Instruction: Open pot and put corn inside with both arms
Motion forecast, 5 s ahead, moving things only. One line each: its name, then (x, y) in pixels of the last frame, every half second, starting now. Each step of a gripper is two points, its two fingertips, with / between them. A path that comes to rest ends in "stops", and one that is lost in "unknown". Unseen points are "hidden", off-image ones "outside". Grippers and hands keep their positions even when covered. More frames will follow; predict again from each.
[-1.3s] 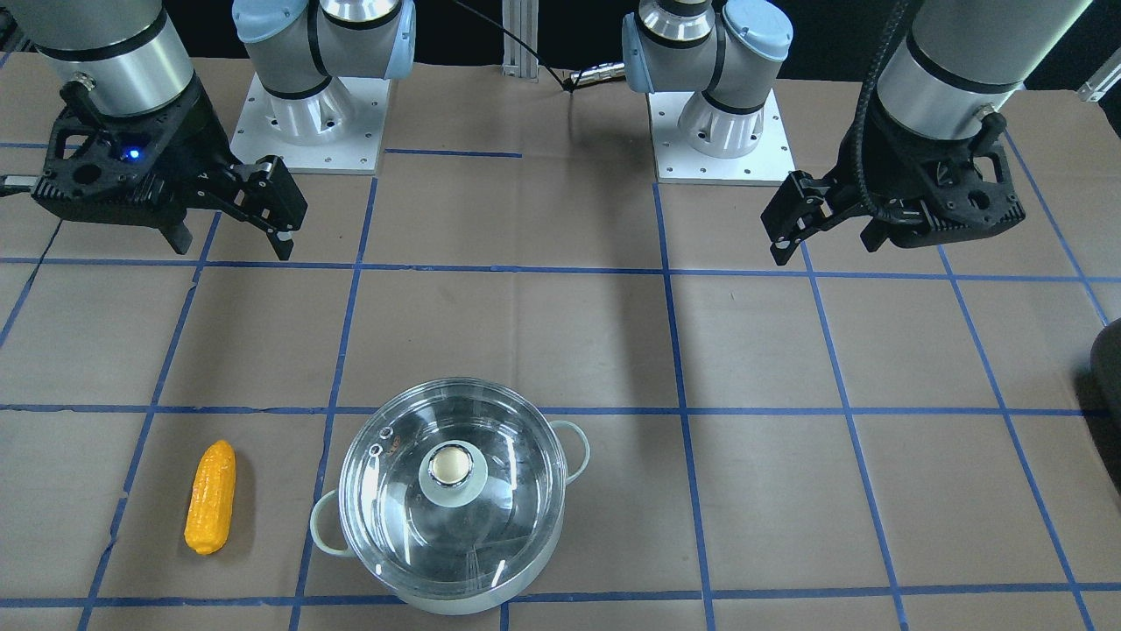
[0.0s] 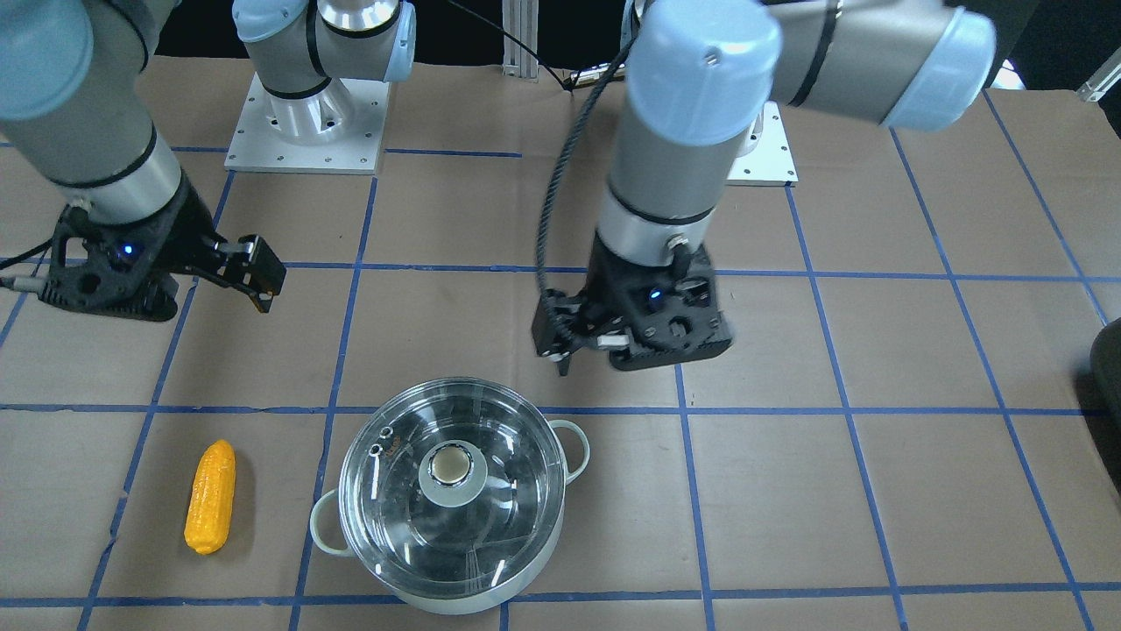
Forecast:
yellow corn cob: (210, 498) (210, 498) (210, 498) (206, 492) (185, 465) (190, 448) (284, 468) (378, 488) (459, 504) stops
glass pot lid: (452, 484) (452, 484) (452, 484) (452, 484) (451, 487) (476, 490) (592, 495) (707, 499) (804, 503) (793, 502) (782, 502)
robot's left gripper: (657, 349)/(572, 363) (536, 427)/(450, 449) (510, 459)/(426, 483) (508, 463)/(424, 487) (491, 465)/(411, 486) (470, 473)/(425, 484) (490, 454)/(440, 463) (730, 484)/(685, 489) (834, 497)/(799, 499) (807, 492)/(773, 493) (830, 450)/(764, 455)
robot's right gripper: (268, 307)/(180, 297) (236, 440)/(156, 437) (236, 508)/(167, 509) (228, 516)/(194, 516) (216, 514)/(184, 514) (192, 448)/(157, 448) (234, 420)/(200, 417) (405, 461)/(371, 458) (483, 502)/(451, 501) (475, 509)/(444, 508) (484, 503)/(417, 501)

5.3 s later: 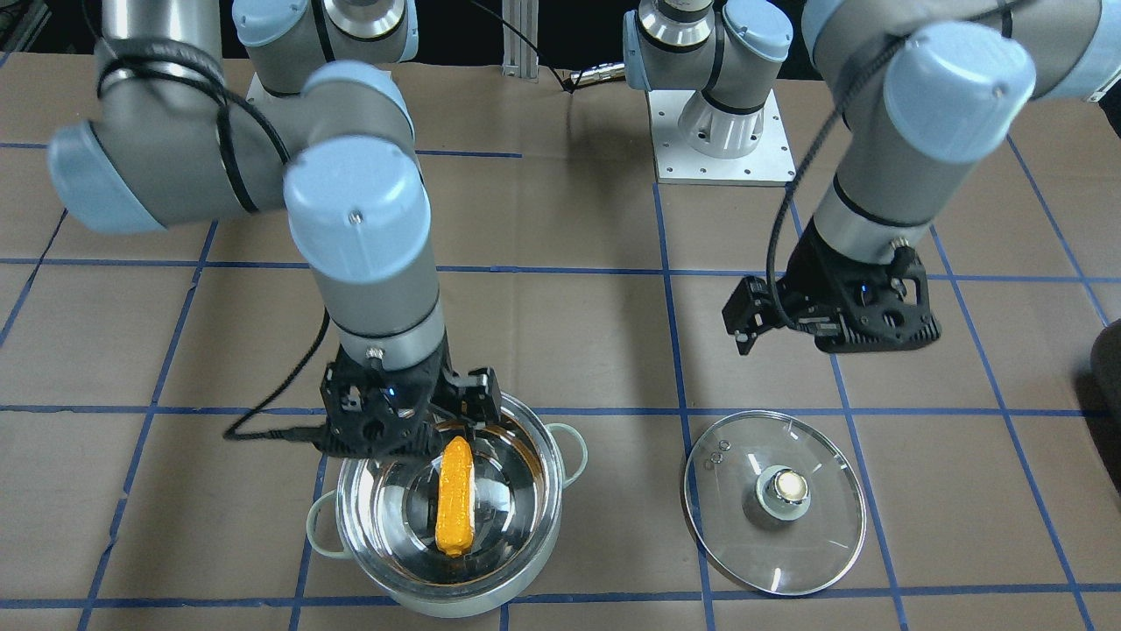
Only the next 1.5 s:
robot's left gripper: (824, 349)/(743, 353) (796, 271)/(710, 270) (784, 261)/(700, 259) (791, 258)/(706, 257)
robot's right gripper: (468, 436)/(382, 432) (357, 231)/(261, 223) (326, 175)/(236, 170) (328, 188)/(233, 184)

